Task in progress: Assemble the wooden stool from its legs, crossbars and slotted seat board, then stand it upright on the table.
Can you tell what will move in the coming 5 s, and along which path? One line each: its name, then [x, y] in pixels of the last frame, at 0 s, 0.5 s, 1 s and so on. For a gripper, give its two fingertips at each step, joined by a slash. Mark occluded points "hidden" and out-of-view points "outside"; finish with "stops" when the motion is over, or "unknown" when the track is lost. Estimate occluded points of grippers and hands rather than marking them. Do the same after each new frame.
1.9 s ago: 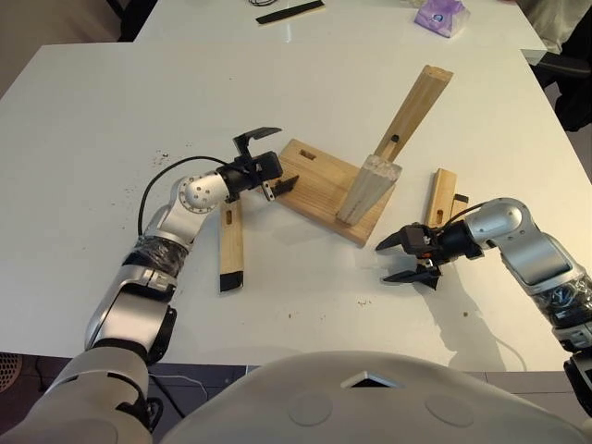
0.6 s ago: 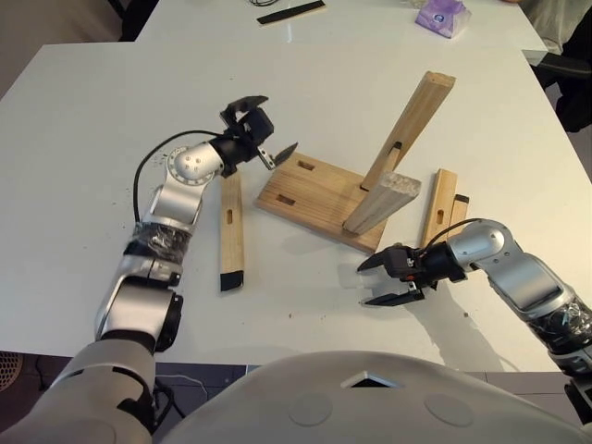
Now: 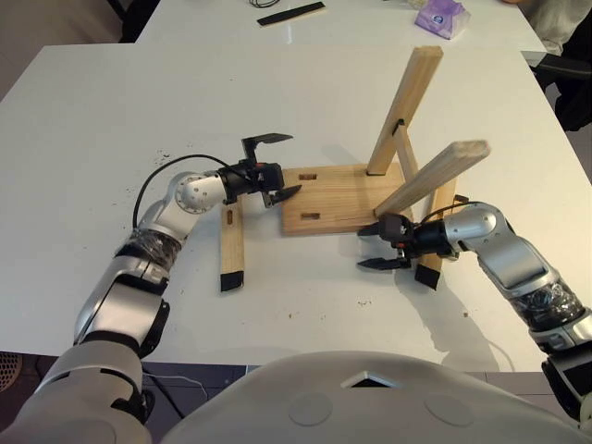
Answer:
wooden stool seat with two legs attached: [372, 179] [359, 172] [349, 175] [339, 178] [332, 181] [330, 185] stops
slotted wooden leg: [437, 228] [437, 228] [437, 228] [437, 228] [437, 228] [437, 228] [437, 228] [432, 227] [427, 226] stops
short wooden crossbar with black ends: [456, 228] [456, 228] [456, 228] [456, 228] [456, 228] [456, 228] [456, 228] [458, 219] [461, 208] [463, 197] [444, 152]
left gripper: [293, 137]/[302, 185] [332, 199]/[343, 251] [309, 184]/[324, 233] [286, 169]/[305, 214] [265, 167]/[290, 208] [248, 183]/[278, 221] [231, 199]/[267, 233] [235, 202]/[271, 235] [244, 201]/[279, 235] [253, 200]/[288, 234] [269, 146]/[309, 187]
right gripper: [357, 233]/[357, 264] [376, 210]/[374, 238] [374, 195]/[371, 223] [371, 180]/[369, 209] [386, 174]/[380, 203] [426, 182]/[411, 209] [466, 189]/[442, 214] [476, 196]/[454, 217] [478, 202]/[462, 218] [481, 209]/[469, 219] [466, 175]/[457, 193]

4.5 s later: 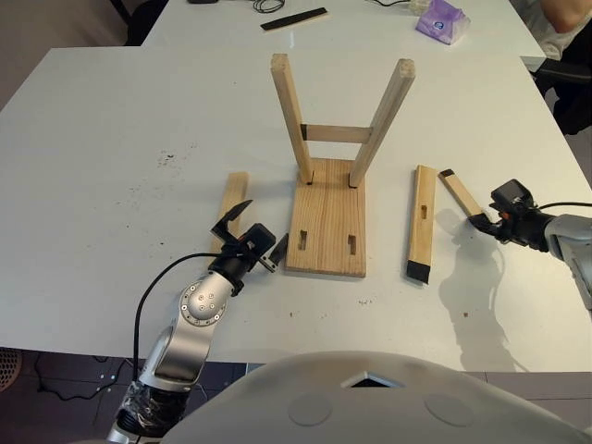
short wooden crossbar with black ends: [463, 197] [444, 152] [424, 106] [404, 61] [360, 126] [348, 146] [316, 164] [266, 188] [215, 212] [209, 215] [214, 213]
left gripper: [253, 200]/[288, 234] [269, 146]/[309, 187] [286, 91]/[331, 140] [303, 37]/[352, 93] [369, 92]/[402, 152] [375, 113]/[393, 150] [339, 136]/[350, 160] [285, 165]/[292, 187] [231, 195]/[235, 214] [224, 199]/[228, 218] [229, 198]/[233, 217]
right gripper: [481, 209]/[469, 219] [466, 175]/[457, 193] [451, 141]/[445, 166] [437, 107]/[433, 140] [393, 149]/[399, 181] [382, 160]/[388, 191] [385, 160]/[388, 188] [392, 156]/[391, 182] [399, 152]/[394, 177] [397, 155]/[392, 182] [392, 160]/[387, 187]

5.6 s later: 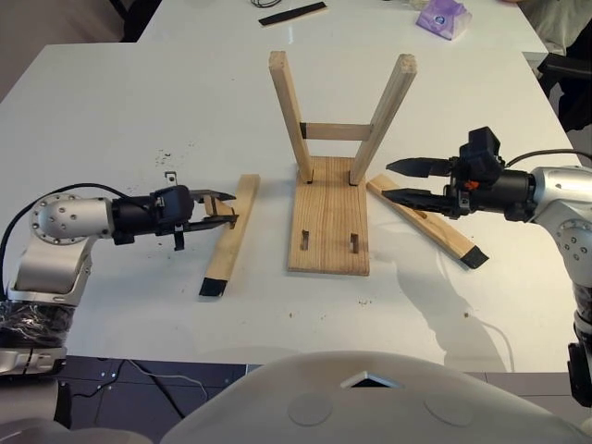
slotted wooden leg: [230, 234] [233, 234] [236, 235] [237, 235] [237, 235] [237, 235] [240, 232] [242, 231] [243, 231] [250, 236] [248, 236]
short wooden crossbar with black ends: [220, 212] [205, 243] [203, 233] [196, 192] [201, 188] [210, 203] [219, 206] [224, 205] [228, 201] [232, 207] [229, 208]
left gripper: [236, 197]/[239, 216] [224, 232]/[225, 253] [224, 219]/[227, 240] [213, 174]/[221, 192] [214, 168]/[222, 182] [220, 183]/[229, 196] [230, 188]/[239, 202] [236, 188]/[243, 203] [241, 184]/[247, 198] [243, 190]/[252, 203] [210, 160]/[232, 179]
right gripper: [386, 166]/[381, 193] [391, 174]/[386, 200] [392, 177]/[387, 203] [390, 180]/[385, 206] [387, 181]/[382, 207] stops

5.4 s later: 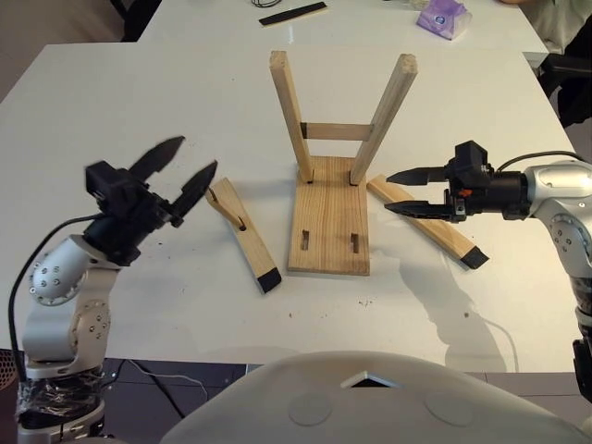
slotted wooden leg: [246, 236] [247, 236] [247, 236] [248, 236] [248, 237] [229, 237] [216, 235] [217, 232] [217, 230] [260, 198] [332, 146]
short wooden crossbar with black ends: [226, 209] [227, 209] [228, 210] [228, 210] [230, 211] [207, 209] [193, 205] [195, 202] [198, 199] [228, 161] [278, 98]
left gripper: [184, 137]/[216, 161] [177, 99]/[209, 117] [170, 61]/[202, 73] [214, 109]/[244, 120] [276, 232]/[299, 247] [231, 237]/[253, 254] [207, 231]/[234, 246] [206, 235]/[240, 243] [204, 239]/[245, 241] [235, 211]/[278, 222] [288, 161]/[330, 192]
right gripper: [387, 179]/[384, 206] [384, 182]/[381, 208] [382, 184]/[379, 210] [382, 182]/[379, 208] [385, 179]/[382, 205] [385, 182]/[381, 209] [385, 184]/[380, 211] [385, 187]/[380, 213] [384, 189]/[380, 215] [378, 165]/[380, 202] [370, 125]/[379, 180]

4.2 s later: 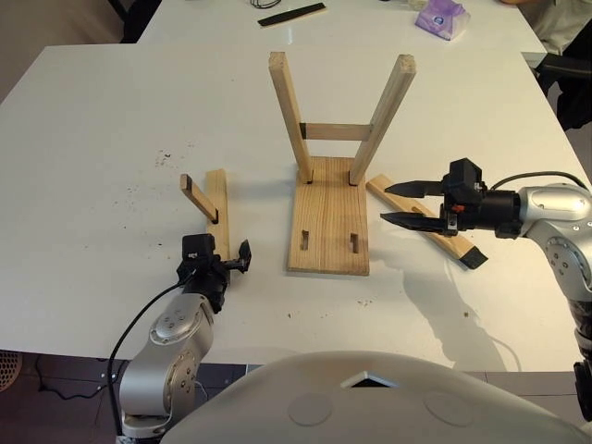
wooden stool seat with two legs attached: [332, 187] [332, 187] [332, 187] [332, 187] [332, 187] [332, 187] [332, 187] [332, 187] [332, 187] [336, 181] [341, 174]
slotted wooden leg: [217, 229] [289, 177] [361, 125] [433, 72] [413, 91] [407, 115] [410, 104] [430, 125] [423, 178] [413, 196] [408, 191]
short wooden crossbar with black ends: [199, 198] [248, 136] [298, 73] [347, 11] [303, 20] [287, 63] [296, 56] [333, 109] [346, 179] [346, 200] [344, 195]
left gripper: [204, 241]/[247, 240] [257, 191]/[299, 210] [310, 141]/[351, 180] [363, 91]/[402, 151] [347, 106]/[378, 161] [343, 133]/[368, 179] [325, 137]/[344, 179] [271, 176]/[289, 206] [256, 188]/[275, 213] [258, 192]/[278, 215] [262, 198]/[283, 221]
right gripper: [384, 190]/[380, 216] [375, 149]/[379, 193] [366, 108]/[378, 170] [357, 68]/[377, 148] [388, 116]/[385, 169] [388, 113]/[385, 166] [386, 105]/[379, 144] [396, 134]/[392, 162] [398, 183]/[394, 208] [395, 198]/[389, 221] [391, 193]/[385, 216]

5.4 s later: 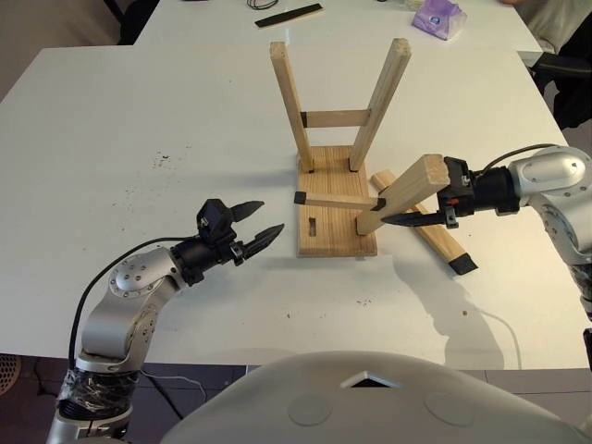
wooden stool seat with two legs attached: [337, 173] [337, 173] [337, 173] [337, 173] [337, 173] [331, 175] [326, 177] stops
slotted wooden leg: [426, 223] [426, 223] [426, 223] [426, 223] [432, 216] [464, 136] [495, 56] [514, 7] hidden [369, 4] [363, 3]
left gripper: [265, 203]/[284, 224] [267, 203]/[288, 224] [253, 211]/[277, 230] [249, 214]/[274, 230] [255, 211]/[278, 228] [245, 150]/[273, 168] [234, 90]/[268, 109] [228, 54]/[265, 73] outside outside outside
right gripper: [388, 197]/[381, 219] [404, 184]/[400, 225] [445, 201]/[435, 235] [452, 222]/[439, 254] [448, 221]/[427, 250] [478, 138]/[454, 162] [507, 55]/[480, 73] [501, 3]/[471, 14] [441, 0]/[408, 4] [392, 0]/[355, 21] [386, 0]/[356, 27]

